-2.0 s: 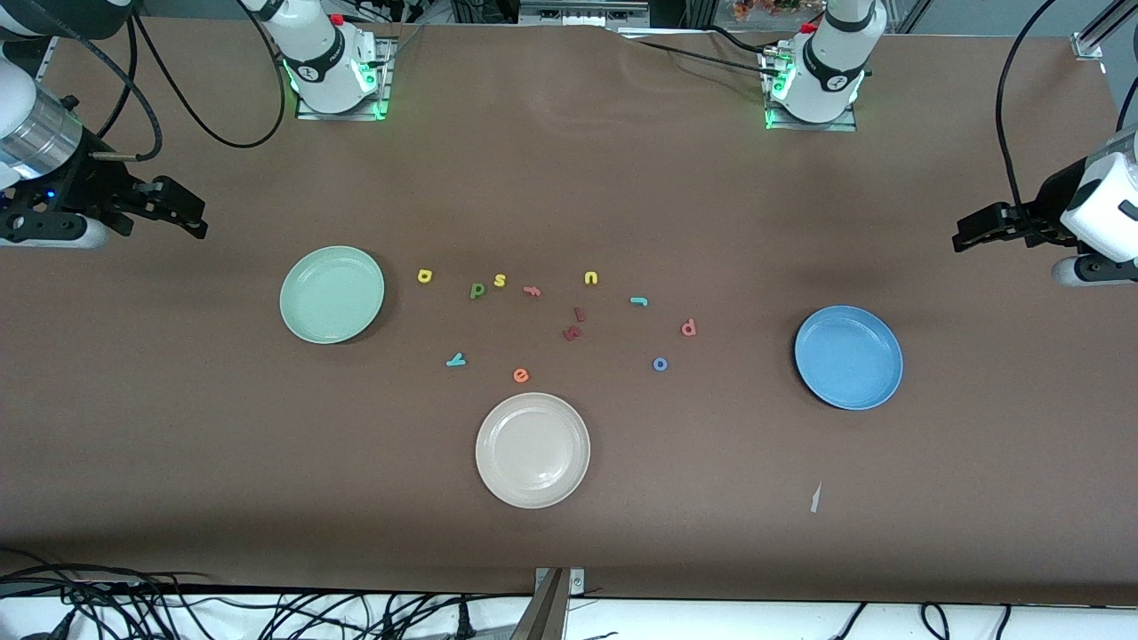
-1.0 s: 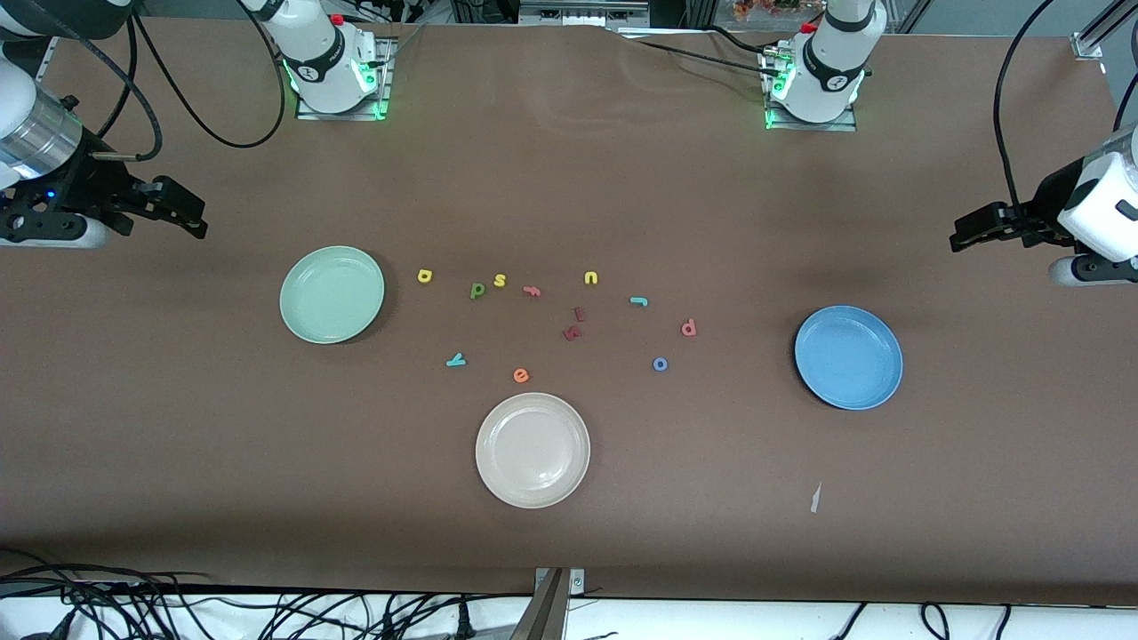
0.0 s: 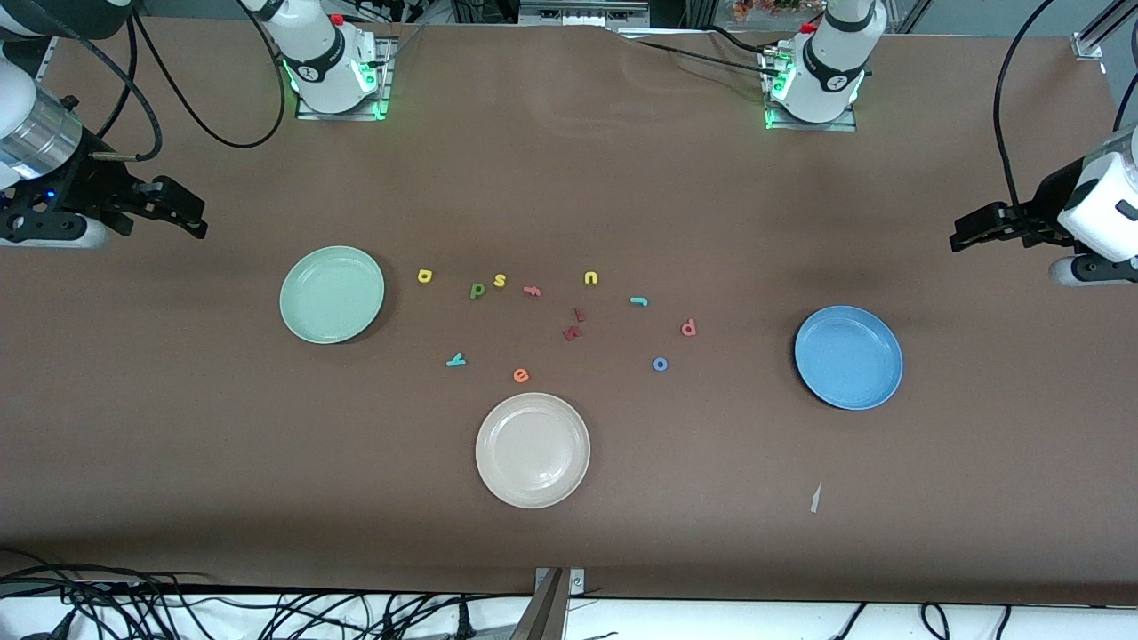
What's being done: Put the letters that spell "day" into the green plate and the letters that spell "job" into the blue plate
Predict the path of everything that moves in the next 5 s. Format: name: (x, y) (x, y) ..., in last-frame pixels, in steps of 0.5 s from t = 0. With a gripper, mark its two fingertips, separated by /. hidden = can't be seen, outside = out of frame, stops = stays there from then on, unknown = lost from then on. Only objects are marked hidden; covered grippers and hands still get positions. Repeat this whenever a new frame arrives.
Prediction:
robot's left gripper: (953, 243)/(1019, 239) (953, 243)/(1019, 239) (953, 244)/(1018, 239) (952, 244)/(1017, 239) (951, 244)/(1016, 240) (950, 244)/(1016, 240) (950, 244)/(1015, 240) (949, 244)/(1015, 240) (940, 250)/(1004, 246) (849, 295)/(905, 298) (779, 330)/(831, 332)

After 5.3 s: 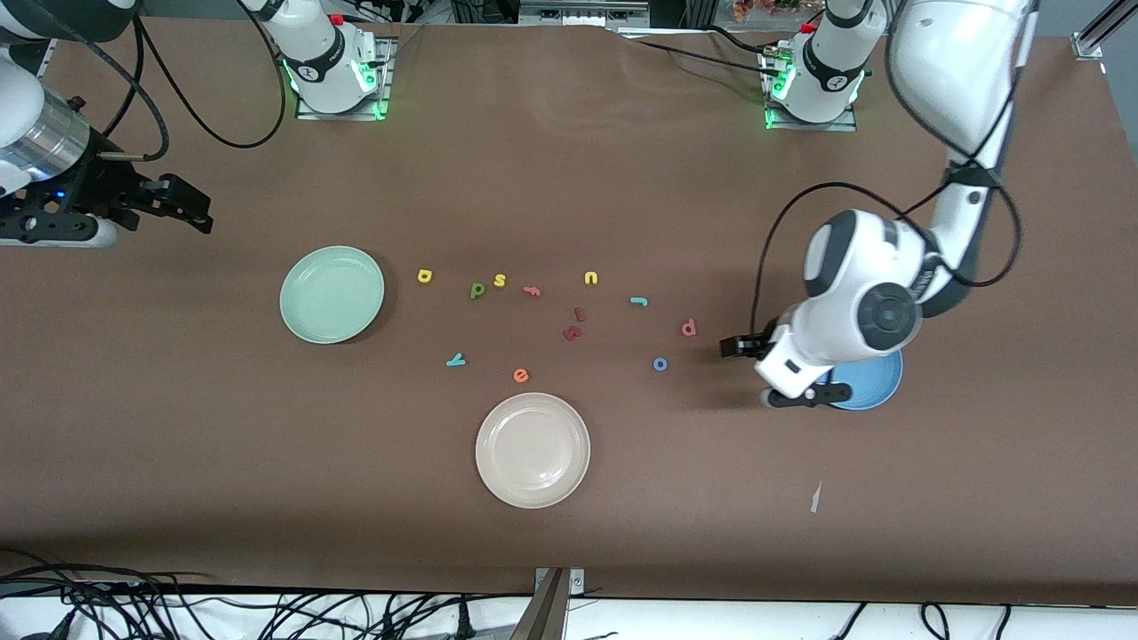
red letter b: (688, 327) (688, 327) hidden hidden hidden hidden hidden hidden hidden (845, 350) (845, 350)
robot's left gripper: (728, 350)/(778, 345) (688, 347)/(734, 340) (675, 337)/(716, 332) (679, 335)/(705, 331) (682, 334)/(695, 332) (715, 331)/(728, 329) (816, 337)/(830, 341) (842, 341)/(866, 348) (787, 353)/(836, 357) (707, 366)/(753, 354) (655, 377)/(693, 353)
robot's right gripper: (142, 225)/(209, 228) (222, 255)/(283, 255) (304, 267)/(357, 274) (345, 260)/(393, 270) (390, 257)/(432, 271) (404, 263)/(436, 277) (411, 266)/(440, 279) (415, 269)/(439, 280) (422, 275)/(433, 280) (369, 277)/(382, 282) (334, 282)/(346, 285)

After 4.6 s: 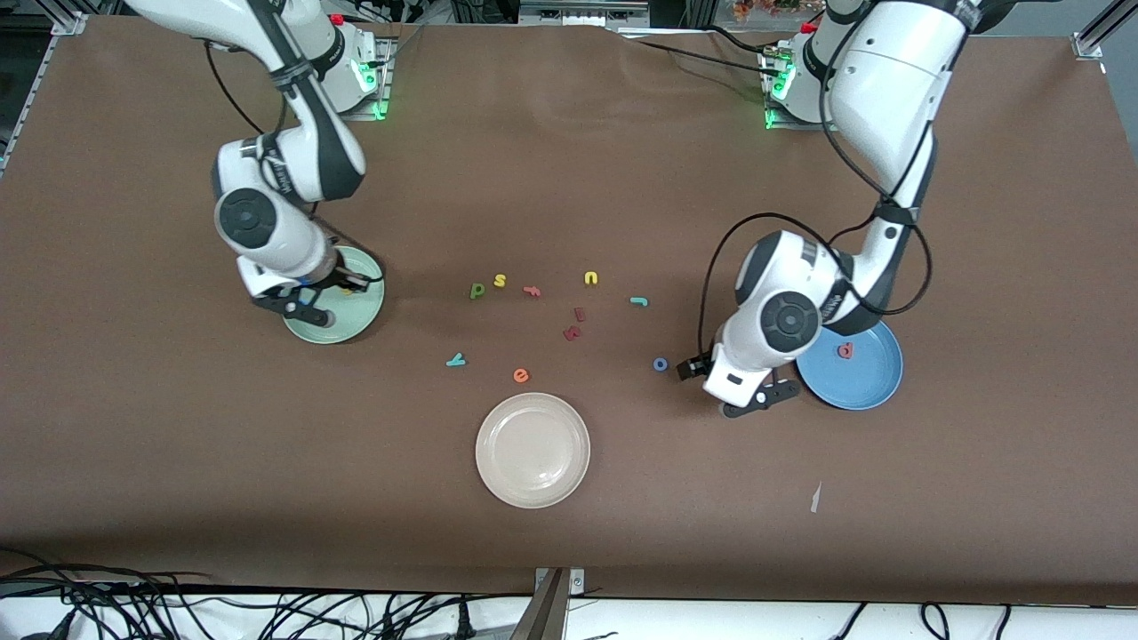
blue letter o: (660, 364) hidden hidden hidden hidden hidden hidden hidden hidden (836, 368) (836, 368)
robot's left gripper: (692, 370)/(736, 354) (651, 381)/(687, 355) (643, 383)/(672, 359) (644, 376)/(661, 362) (650, 373)/(661, 364) (711, 374)/(724, 368) (795, 366)/(809, 367) (831, 355)/(851, 361) (769, 349)/(817, 343) (687, 353)/(722, 321) (642, 342)/(663, 303)
robot's right gripper: (343, 283)/(356, 288) (335, 281)/(348, 285) (320, 279)/(361, 292) (388, 279)/(427, 303) (465, 284)/(488, 305) (469, 285)/(489, 303) (476, 291)/(485, 300) (408, 298)/(420, 305) (351, 306)/(364, 311) (342, 301)/(374, 312) (378, 309)/(418, 334)

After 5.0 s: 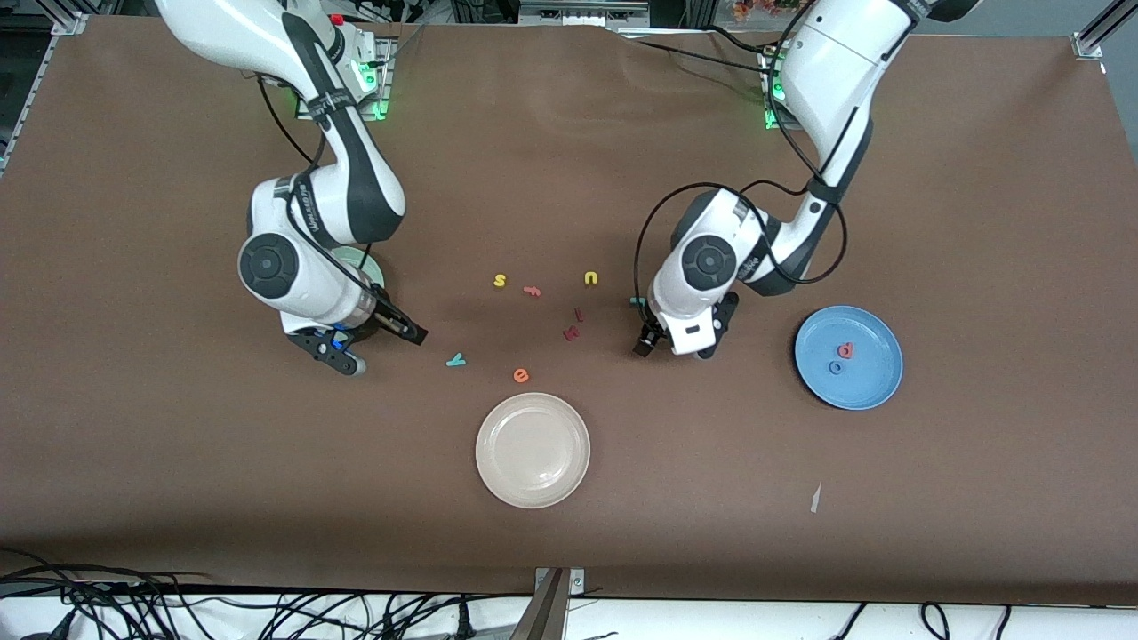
teal letter y: (455, 361) (455, 361) hidden hidden hidden hidden hidden hidden hidden hidden (309, 297)
teal letter j: (638, 300) hidden hidden hidden hidden hidden hidden hidden hidden (848, 350) (848, 350)
robot's left gripper: (642, 342)/(662, 303) (635, 323)/(647, 285) (640, 318)/(648, 284) (640, 314)/(646, 289) (640, 307)/(641, 299) (654, 318)/(657, 312) (738, 329)/(744, 324) (841, 334)/(850, 334) (836, 350)/(862, 354) (900, 332)/(958, 335) (980, 311)/(1039, 306)
robot's right gripper: (379, 310)/(419, 334) (419, 325)/(448, 359) (434, 336)/(457, 366) (439, 340)/(458, 371) (450, 347)/(465, 372) (456, 355)/(463, 365) (391, 344)/(402, 352) (291, 309)/(304, 314) (295, 290)/(313, 297) (279, 283)/(325, 299) (228, 267)/(288, 280)

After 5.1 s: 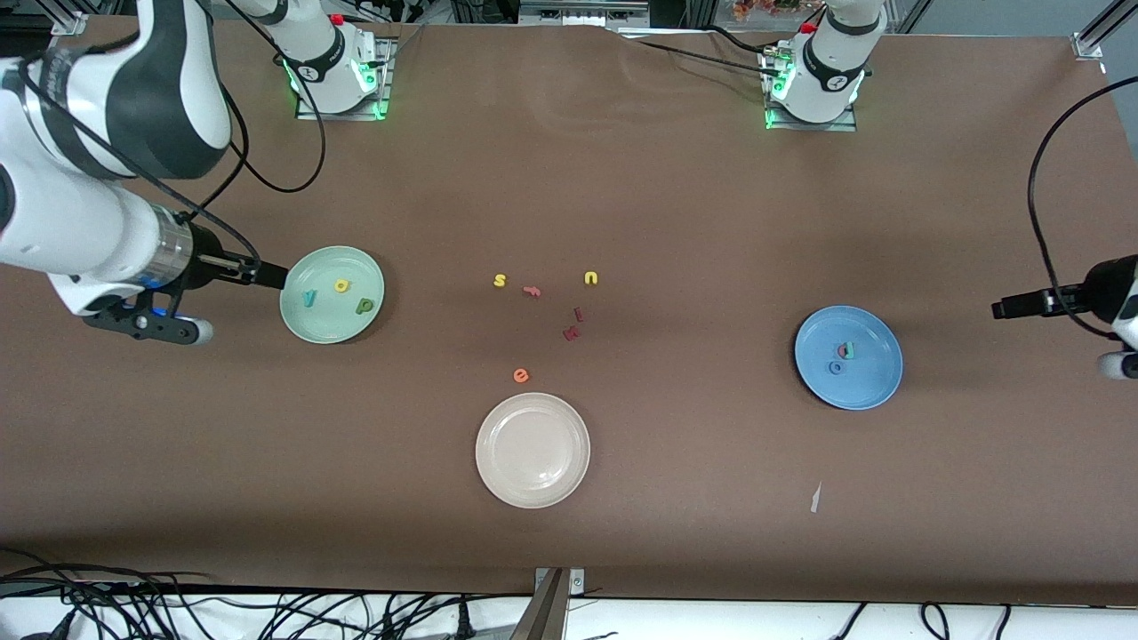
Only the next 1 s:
robot's left gripper: (993, 309)/(1053, 302) (1005, 264)/(1080, 260) (959, 242)/(1027, 240)
robot's right gripper: (221, 267)/(282, 280) (157, 269)/(221, 280) (146, 208)/(207, 218)

